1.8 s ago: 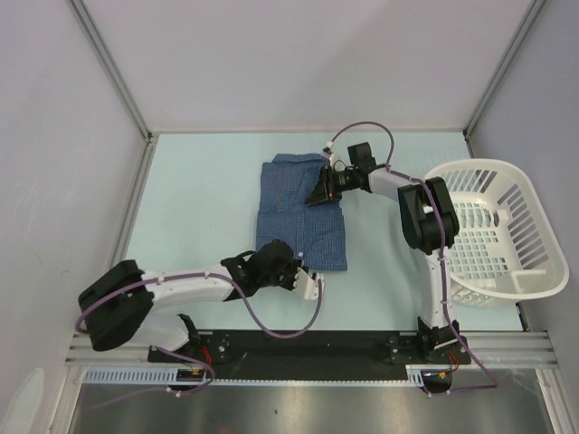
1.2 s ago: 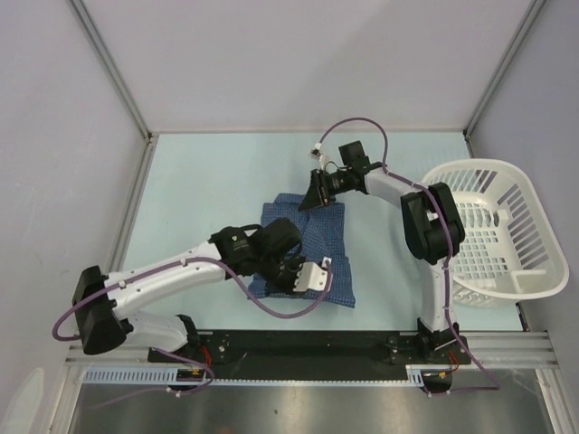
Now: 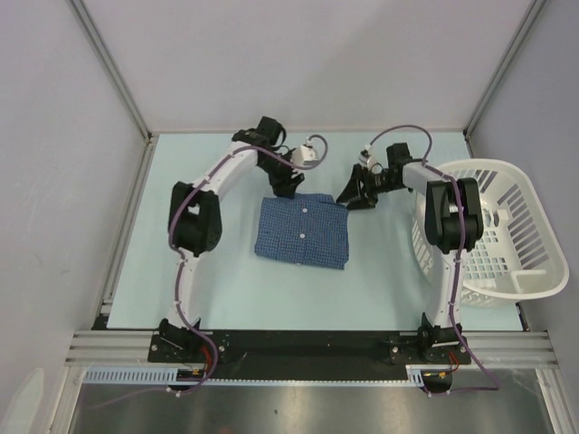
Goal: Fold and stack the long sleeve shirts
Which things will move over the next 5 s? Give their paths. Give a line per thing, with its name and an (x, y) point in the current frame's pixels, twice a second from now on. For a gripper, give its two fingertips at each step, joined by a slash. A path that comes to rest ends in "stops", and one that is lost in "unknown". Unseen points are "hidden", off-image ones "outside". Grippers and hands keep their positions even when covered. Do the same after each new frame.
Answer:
blue checked long sleeve shirt: (302, 231) (302, 231) (302, 231) (302, 230) (303, 225) (303, 217) (303, 216) (308, 217) stops
robot's left gripper: (290, 183)/(294, 198) (250, 213)/(262, 217) (258, 216)/(268, 217) (263, 206)/(268, 206) (266, 200)/(266, 200) (262, 198)/(267, 197) (246, 212)/(256, 210) (276, 240)/(279, 237) (263, 233)/(267, 230) (277, 245)/(288, 240) (283, 249)/(284, 249)
robot's right gripper: (337, 202)/(346, 209) (335, 230)/(348, 239) (330, 227)/(344, 232) (335, 212)/(340, 212) (336, 200)/(336, 200) (332, 193)/(335, 193) (327, 184)/(338, 182) (319, 215)/(327, 212) (313, 221)/(316, 219) (309, 226)/(312, 225) (315, 212)/(321, 210)

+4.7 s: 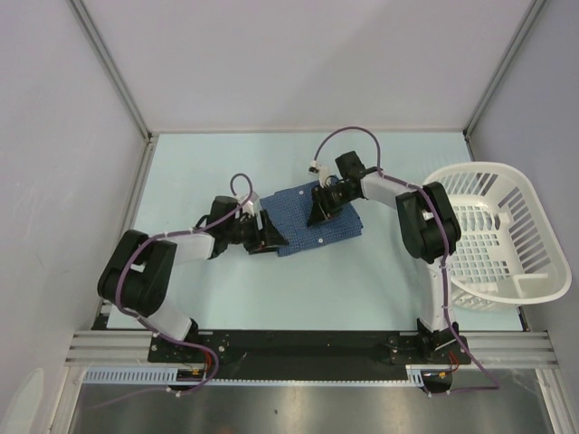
blue checked long sleeve shirt: (311, 218) (307, 218) (299, 217) stops
robot's left gripper: (277, 248)/(288, 243) (273, 244)/(273, 244) (254, 231)/(265, 230) (280, 236)/(288, 233) (278, 221)/(288, 220) (286, 227)/(296, 219) (284, 193)/(298, 189) (265, 192)/(281, 192) (233, 160)/(256, 179) (211, 197)/(235, 202) (183, 206)/(207, 204)
robot's right gripper: (308, 225)/(312, 223) (326, 204)/(334, 202) (325, 223)/(333, 224) (313, 233)/(319, 237) (314, 208)/(325, 213) (307, 205)/(317, 214) (311, 187)/(322, 194) (314, 187)/(326, 194) (323, 220)/(339, 224) (280, 240)/(287, 229) (256, 253)/(260, 240)

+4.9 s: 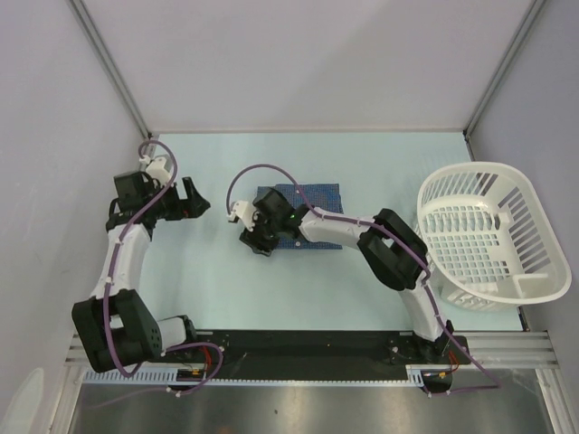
blue checked long sleeve shirt: (299, 217) (308, 238) (317, 259) (318, 259) (318, 259) (283, 224) (246, 188) (239, 196) (271, 232) (271, 232) (276, 233)
robot's left gripper: (184, 206)/(208, 204) (187, 212)/(208, 210) (246, 248)/(258, 243) (274, 258)/(282, 253) (283, 256)/(289, 250) (285, 249)/(285, 249) (247, 192)/(247, 192) (250, 212)/(250, 212) (296, 251)/(303, 265) (247, 191)/(259, 198) (250, 232)/(251, 232)
robot's right gripper: (255, 252)/(260, 238) (280, 266)/(280, 266) (342, 304)/(339, 294) (332, 282)/(331, 270) (329, 276)/(329, 262) (327, 270)/(328, 257) (323, 241)/(334, 237) (308, 213)/(321, 225) (317, 226)/(329, 244) (309, 237)/(316, 243) (307, 208)/(309, 208)

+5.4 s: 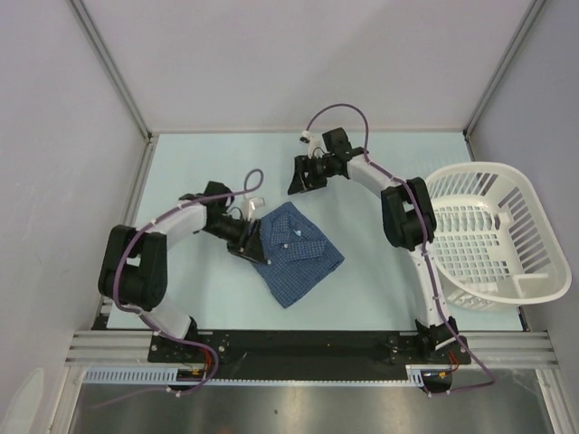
blue checked long sleeve shirt: (288, 253) (288, 253) (291, 258) (291, 258) (291, 258) (291, 258) (297, 247) (301, 239) stops
robot's left gripper: (259, 261)/(267, 262) (244, 222)/(254, 225) (248, 265)/(251, 266) (243, 230)/(251, 235) (256, 230)/(264, 235) (262, 232)/(263, 233) (259, 224)/(259, 224) (256, 218)/(260, 219) (218, 188)/(242, 192) (220, 251)/(239, 239) (224, 254)/(240, 240)
robot's right gripper: (290, 193)/(301, 191) (319, 231)/(330, 229) (316, 222)/(316, 222) (324, 208)/(330, 205) (326, 234)/(334, 230) (328, 243)/(334, 240) (335, 239)/(335, 239) (336, 217)/(338, 216) (318, 210)/(328, 196) (272, 276)/(273, 264) (264, 276)/(264, 274)

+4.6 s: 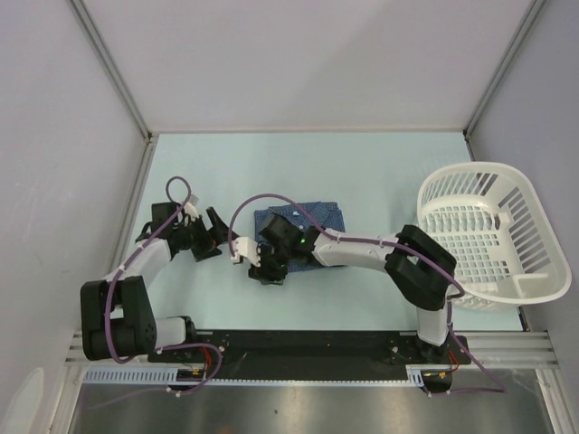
blue checked long sleeve shirt: (301, 239) (301, 239) (300, 237) (297, 230) (283, 201) (256, 172) (201, 145) (195, 149) (188, 152) (184, 155) (184, 155)
robot's left gripper: (222, 251)/(239, 238) (225, 256)/(241, 242) (248, 250)/(262, 237) (264, 253)/(274, 237) (276, 213)/(276, 213) (235, 165)/(235, 165) (183, 150)/(183, 150) (171, 153)/(172, 153) (143, 136)/(163, 142) (192, 130)/(210, 139) (227, 153)/(239, 164)
robot's right gripper: (263, 283)/(263, 270) (265, 273)/(265, 273) (263, 258)/(263, 258) (259, 257)/(259, 257) (262, 250)/(265, 237) (296, 234)/(308, 214) (302, 236)/(315, 216) (303, 238)/(315, 217) stops

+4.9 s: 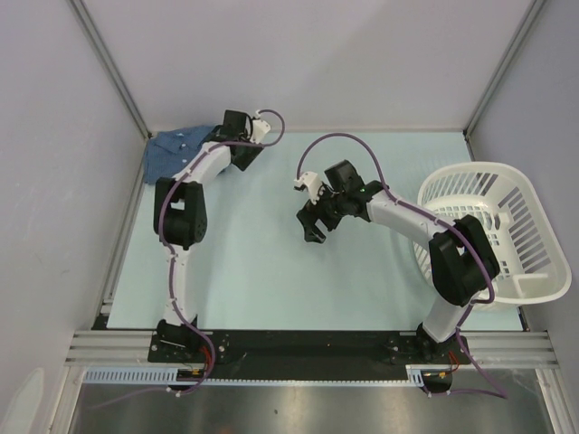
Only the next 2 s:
robot's left gripper: (230, 152)/(243, 163) (221, 159)/(230, 170) (222, 169)/(223, 171) (217, 180)/(217, 180) (211, 140)/(231, 159)
robot's right gripper: (306, 239)/(319, 219) (307, 239)/(320, 219) (307, 238)/(320, 219) (307, 240)/(320, 220) (315, 207)/(332, 190)

